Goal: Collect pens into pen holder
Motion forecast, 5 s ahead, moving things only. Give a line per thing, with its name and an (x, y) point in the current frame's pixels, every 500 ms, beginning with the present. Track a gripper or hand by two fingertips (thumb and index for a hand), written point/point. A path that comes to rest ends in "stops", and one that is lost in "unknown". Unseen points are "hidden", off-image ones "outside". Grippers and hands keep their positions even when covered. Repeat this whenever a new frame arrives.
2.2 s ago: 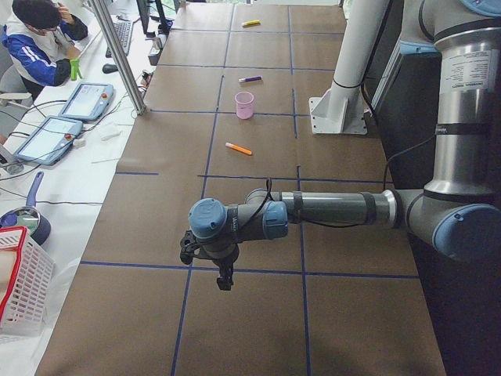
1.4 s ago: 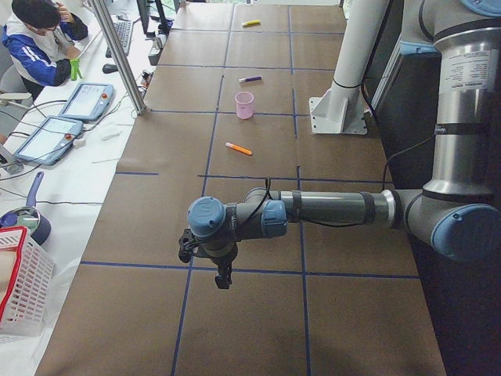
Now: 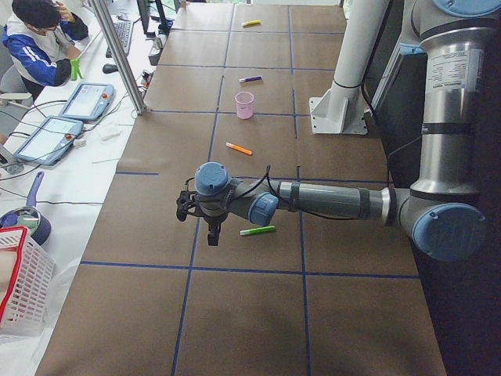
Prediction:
robot's left gripper: (216, 241)/(219, 216) (219, 232)/(225, 209) (223, 230)/(229, 208) (233, 233)/(236, 211) (243, 234)/(243, 214) (246, 242)/(246, 221) (247, 242)/(247, 221) (247, 241)/(248, 222) (248, 239)/(248, 222) (248, 237)/(248, 225) (248, 234)/(248, 229)

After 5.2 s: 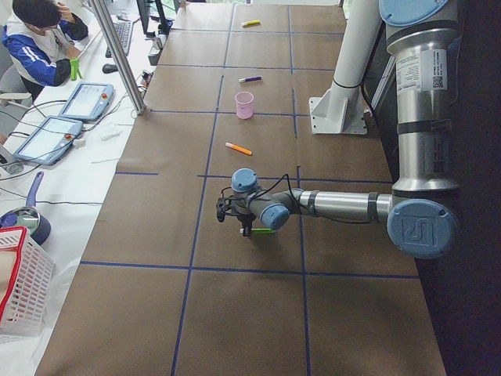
green pen: (258, 231) (244, 201) (229, 159) (219, 109) (226, 97) (233, 86) (237, 84) (239, 91) (241, 96) (242, 102) hidden
robot's left gripper: (248, 234)/(248, 230) (242, 214)/(243, 210) (217, 159)/(219, 156) (210, 97)/(212, 95) (222, 76)/(225, 75) (229, 67)/(231, 65) (229, 77)/(232, 75) (233, 82)/(236, 80) (237, 87)/(239, 85) (235, 91)/(243, 84) (228, 87)/(241, 77)

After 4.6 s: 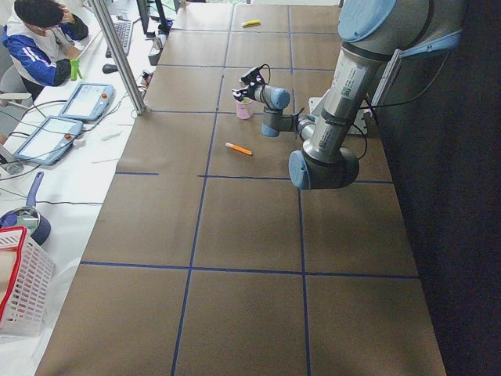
robot's left gripper: (234, 91)/(244, 84) (227, 86)/(240, 76) (217, 85)/(231, 75) (207, 101)/(220, 89) (207, 113)/(219, 101) stops
robot's right gripper: (252, 0)/outside (253, 2)/outside (252, 8)/(249, 4) (250, 13)/(248, 8) (246, 19)/(243, 13) (247, 23)/(243, 17) (247, 25)/(243, 19) (246, 25)/(243, 20) stops

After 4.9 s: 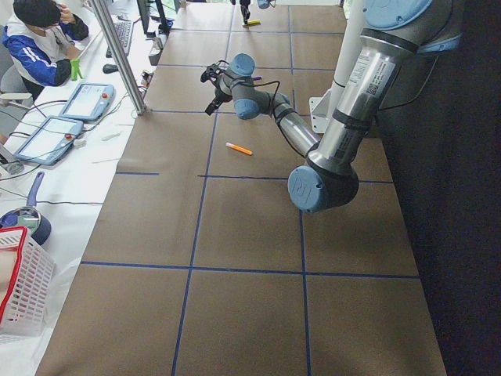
yellow pen: (251, 23) (249, 22) (247, 21) hidden hidden hidden (223, 33) (228, 48) (233, 65) (238, 80) (240, 89)
robot's left gripper: (209, 114)/(221, 102) (209, 115)/(221, 102) (209, 115)/(221, 102) (209, 115)/(221, 102) (209, 117)/(221, 104) (209, 124)/(221, 112) (211, 132)/(222, 119) (210, 138)/(222, 126) stops
robot's right gripper: (245, 25)/(244, 24) (243, 25)/(243, 24) (239, 21)/(239, 21) (228, 9)/(228, 8) outside outside (214, 22)/(213, 21) (231, 52)/(230, 51) (231, 68)/(230, 67) (230, 77)/(229, 76) (234, 85)/(233, 84)

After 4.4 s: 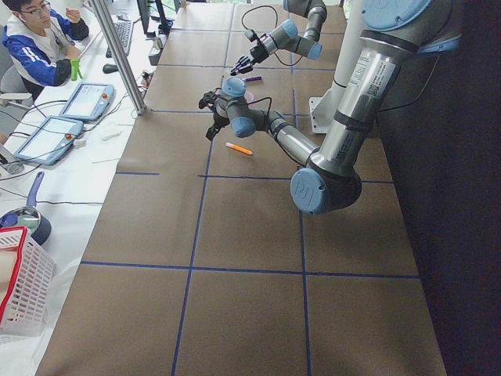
yellow pen: (237, 78) (239, 88) (241, 97) (243, 103) hidden hidden hidden hidden hidden hidden hidden
hand on the right: (67, 13)/(67, 9) (65, 11)/(65, 7) (64, 10)/(64, 6) (63, 10)/(62, 4) (60, 10)/(59, 3) (58, 10)/(56, 2) stops
robot's left gripper: (211, 140)/(222, 128) (211, 141)/(222, 128) (211, 142)/(222, 130) (211, 142)/(223, 130) (214, 141)/(225, 129) (221, 139)/(232, 127) (225, 145)/(235, 134) (226, 149)/(236, 137) (229, 149)/(236, 140) stops
robot's right gripper: (230, 76)/(229, 74) (233, 84)/(233, 82) (236, 88)/(235, 86) (238, 89)/(234, 81) (234, 83)/(230, 75) (230, 69)/(229, 60) (234, 61)/(236, 52) stops

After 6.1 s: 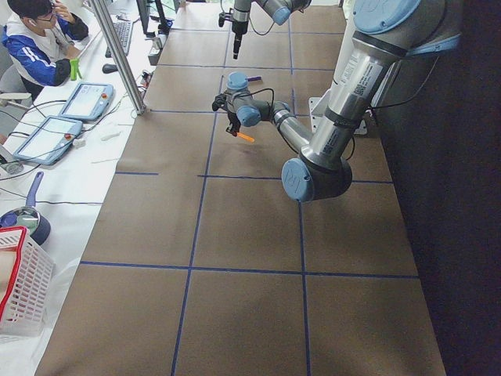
orange pen: (241, 136) (236, 114) (230, 93) (233, 82) (242, 78) (240, 84) (239, 92) (243, 102) hidden hidden hidden
robot's left gripper: (235, 136)/(237, 134) (223, 110)/(225, 107) (219, 86)/(221, 84) (229, 78)/(232, 75) (237, 73)/(240, 71) (235, 78)/(237, 76) (232, 87)/(234, 84) (233, 91)/(238, 86) (228, 91)/(240, 79) (209, 90)/(222, 77) (192, 101)/(205, 87)
robot's right gripper: (235, 59)/(237, 50) (237, 59)/(238, 50) (241, 60)/(244, 52) (245, 61)/(247, 52) (245, 63)/(247, 53) (245, 63)/(247, 54) (245, 63)/(247, 54) (245, 63)/(247, 54) (245, 63)/(247, 54) (245, 66)/(246, 56) (244, 77)/(244, 68)

